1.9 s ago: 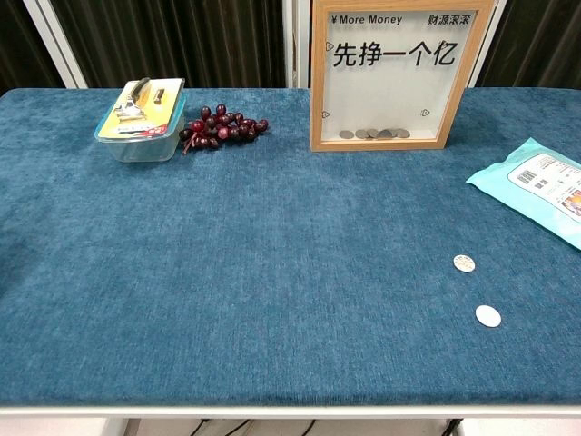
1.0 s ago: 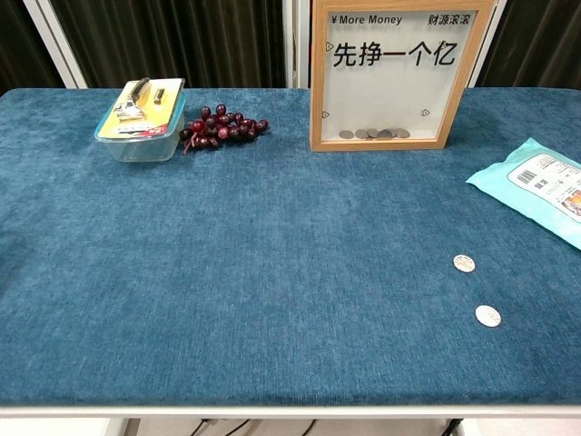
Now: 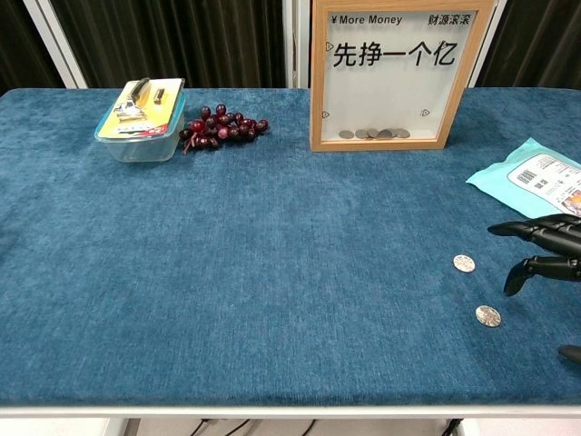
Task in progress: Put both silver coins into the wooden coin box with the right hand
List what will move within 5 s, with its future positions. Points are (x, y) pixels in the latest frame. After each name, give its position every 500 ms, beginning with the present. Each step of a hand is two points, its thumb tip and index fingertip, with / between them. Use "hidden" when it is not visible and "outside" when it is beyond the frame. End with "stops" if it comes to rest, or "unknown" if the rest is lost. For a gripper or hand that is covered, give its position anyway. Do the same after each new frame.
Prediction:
silver coin: (488, 316) (488, 316) (488, 316) (488, 316) (489, 317) (502, 325) (519, 332) (518, 335) (515, 336) (515, 337) (537, 277)
right robot hand: (559, 350)/(507, 294) (537, 347)/(491, 299) (530, 344)/(486, 303) (523, 341)/(481, 305) (519, 341)/(479, 309) (518, 341)/(492, 322) (520, 337)/(510, 331) (520, 339)/(507, 330) (517, 340)/(494, 322) (515, 340)/(509, 331) (539, 279)/(536, 272)

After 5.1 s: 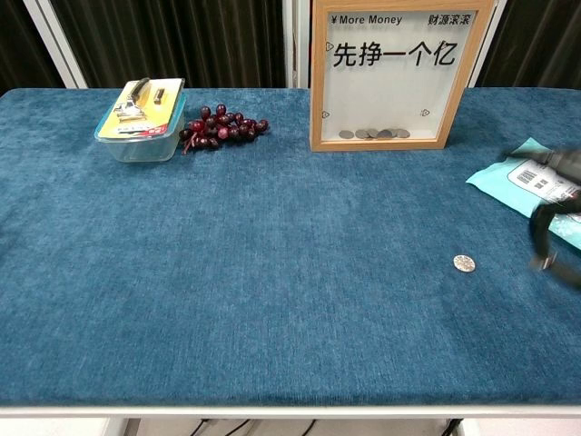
silver coin: (543, 262) hidden hidden hidden hidden hidden hidden (364, 132) (356, 134) stops
right robot hand: (546, 264)/(542, 257) outside outside outside outside outside outside outside outside (517, 264)/(458, 196) (506, 273)/(460, 223)

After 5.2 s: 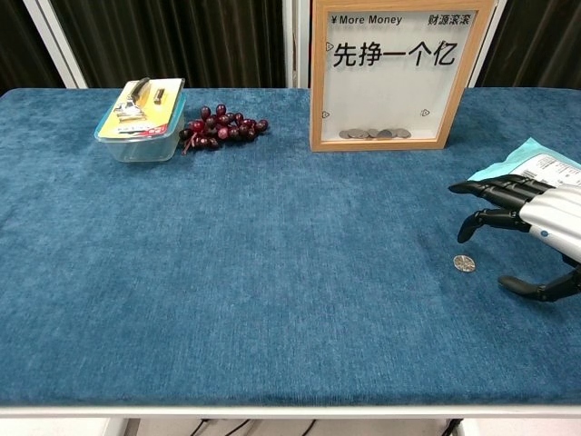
silver coin: (464, 263) (464, 263) (464, 264) (469, 265) (486, 270) (494, 272) (493, 272) (492, 271) (494, 256) hidden hidden
right robot hand: (499, 279)/(460, 242) (492, 278)/(459, 250) (488, 279)/(460, 257) (486, 277)/(462, 261) (491, 275)/(479, 267) (495, 275)/(473, 256) (495, 275)/(466, 250) (493, 274)/(486, 264) (496, 259)/(492, 253) outside outside

